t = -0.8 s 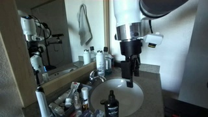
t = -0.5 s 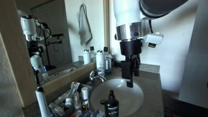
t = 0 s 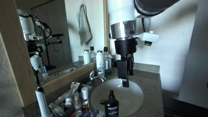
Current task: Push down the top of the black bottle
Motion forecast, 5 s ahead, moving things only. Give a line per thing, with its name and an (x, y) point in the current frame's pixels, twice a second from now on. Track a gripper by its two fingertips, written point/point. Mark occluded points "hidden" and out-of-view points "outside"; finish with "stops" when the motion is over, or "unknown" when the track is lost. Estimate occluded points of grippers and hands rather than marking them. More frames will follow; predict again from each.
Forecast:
gripper: (130, 76)/(126, 86) (117, 77)/(115, 85) (108, 84)/(107, 86) (112, 88)/(112, 88) (114, 91)/(114, 92) (114, 93)/(114, 93) (111, 91)/(111, 91) (111, 88)/(111, 89) (111, 88)/(111, 88) (111, 89)/(111, 89) (111, 90)/(111, 90)

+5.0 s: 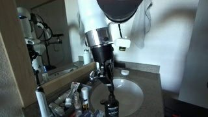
gripper: (111, 90)/(111, 90) (111, 91)/(111, 91) (111, 91)/(111, 91) (111, 92)/(111, 92) (111, 93)/(111, 93) (111, 91)/(111, 91) (110, 90)/(110, 90) (108, 87)/(108, 87) (104, 82)/(104, 82) (103, 67)/(103, 68) (105, 53)/(103, 57)

